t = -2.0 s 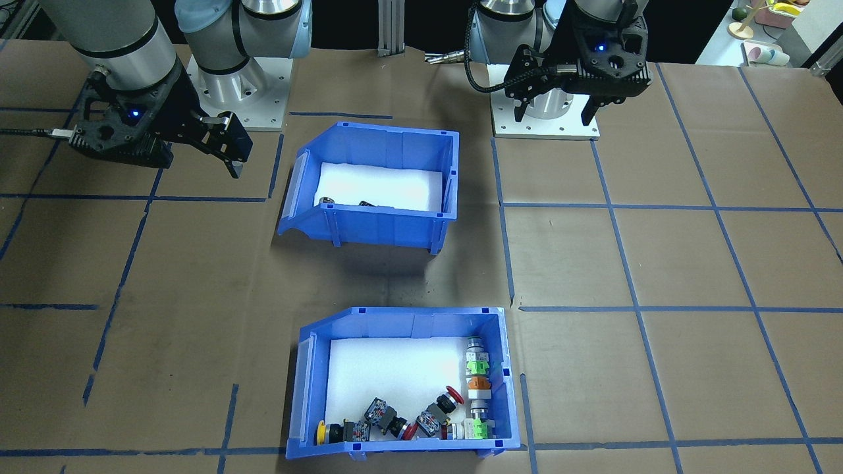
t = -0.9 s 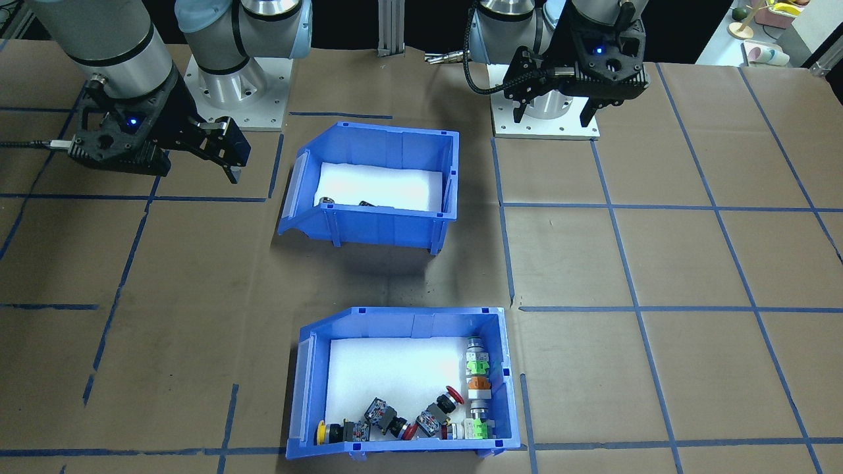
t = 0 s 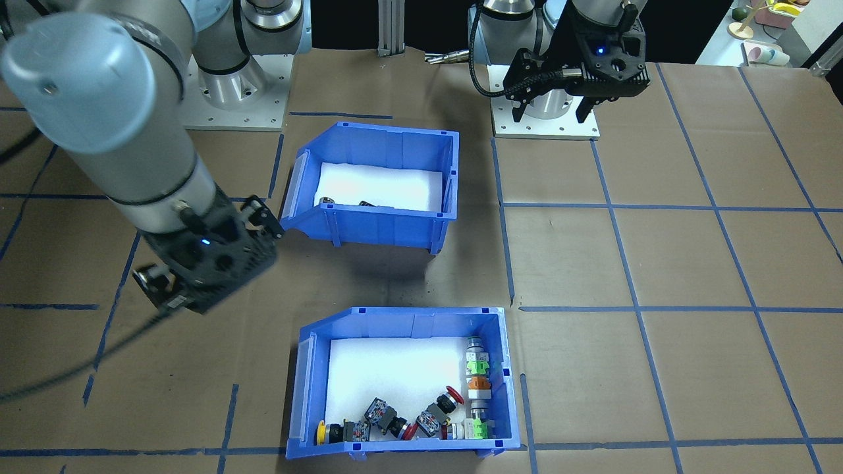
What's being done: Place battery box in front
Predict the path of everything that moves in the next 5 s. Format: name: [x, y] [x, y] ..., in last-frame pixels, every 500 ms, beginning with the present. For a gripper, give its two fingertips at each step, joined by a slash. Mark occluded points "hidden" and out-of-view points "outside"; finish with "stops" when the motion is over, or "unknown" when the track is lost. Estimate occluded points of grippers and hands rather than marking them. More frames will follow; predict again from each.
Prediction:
blue bin holding black batteries: [371, 187] [371, 187] [371, 187] [371, 187] [371, 187] [371, 187] [371, 187] [371, 186] [392, 209] [419, 239] [445, 269]
blue bin holding coloured push buttons: [402, 382] [402, 382] [402, 382] [402, 382] [402, 382] [402, 382] [401, 384] [397, 394] [309, 383] [197, 367] [85, 351]
left gripper: [267, 263]/[211, 282] [352, 328]/[338, 321] [404, 355]/[407, 336] [430, 352]/[431, 331] [431, 352]/[431, 334] [427, 352]/[427, 338] [423, 353]/[423, 341] [417, 352]/[417, 341] [309, 337]/[311, 326] [172, 318]/[177, 308] [35, 299]/[43, 289]
right gripper: [515, 121]/[580, 122] [493, 123]/[543, 112] [468, 128]/[500, 111] [441, 136]/[452, 115] [426, 140]/[431, 123] [413, 144]/[416, 132] [403, 147]/[404, 138] [402, 146]/[403, 138] [415, 167]/[416, 159] [431, 193]/[433, 185] [447, 220]/[450, 212]

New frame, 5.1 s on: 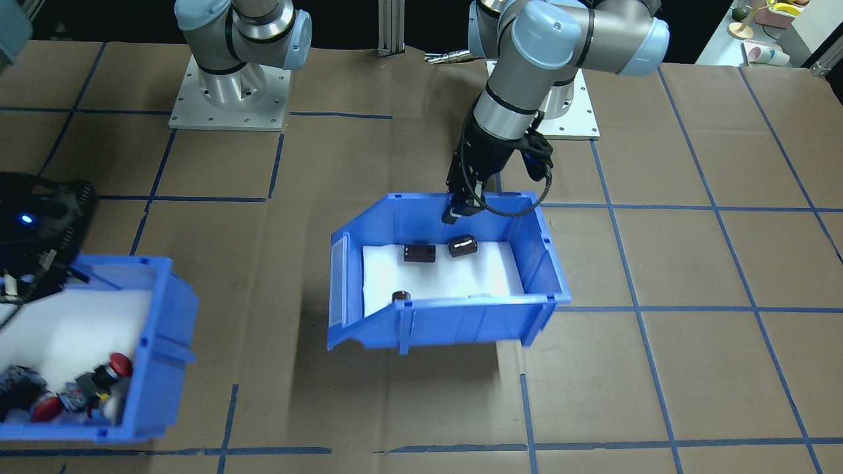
blue bin holding black batteries: [448, 273] [425, 306] [401, 340] [381, 370] stops
blue bin holding coloured push buttons: [74, 349] [83, 303] [92, 257] [105, 211] [145, 182] [178, 184] [217, 187] [272, 193] [327, 200] [333, 203] [335, 205]
left gripper: [21, 298]/[29, 287] [43, 252]/[50, 243] [65, 207]/[71, 199] [92, 163]/[97, 155] [150, 133]/[155, 127] [183, 135]/[187, 128] [221, 138]/[224, 131] [280, 149]/[281, 142] [339, 160]/[339, 153] [347, 169]/[347, 161] [343, 177]/[337, 169]
right gripper: [449, 222]/[452, 215] [431, 256]/[434, 248] [413, 290]/[415, 281] [400, 321]/[403, 310] [437, 312]/[451, 288] [483, 247]/[528, 232] [520, 187]/[588, 182] [523, 148]/[591, 150] [527, 109]/[594, 117] stops

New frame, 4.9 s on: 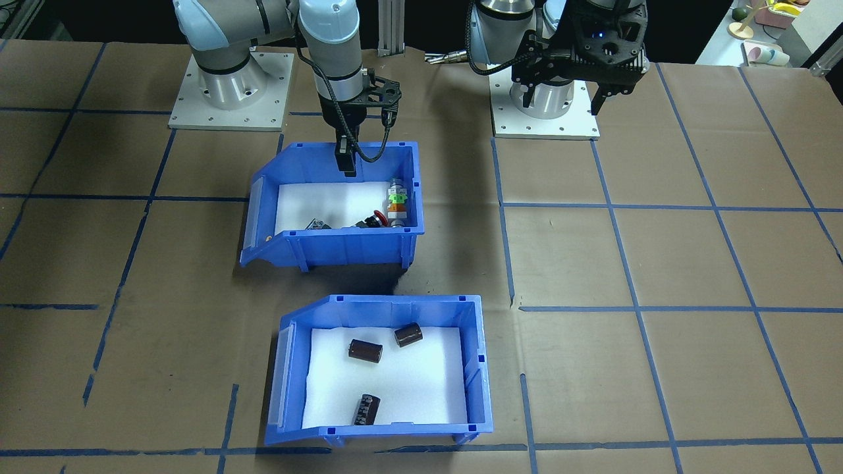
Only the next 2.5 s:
left gripper: [349, 176]/[349, 167] [314, 177]/[287, 176] [279, 178]/[224, 185] [246, 180]/[168, 192] [236, 190]/[161, 191] [229, 196]/[157, 190]
right gripper: [526, 107]/[594, 115] [531, 114]/[598, 120] [536, 122]/[602, 126] [540, 129]/[606, 132] stops

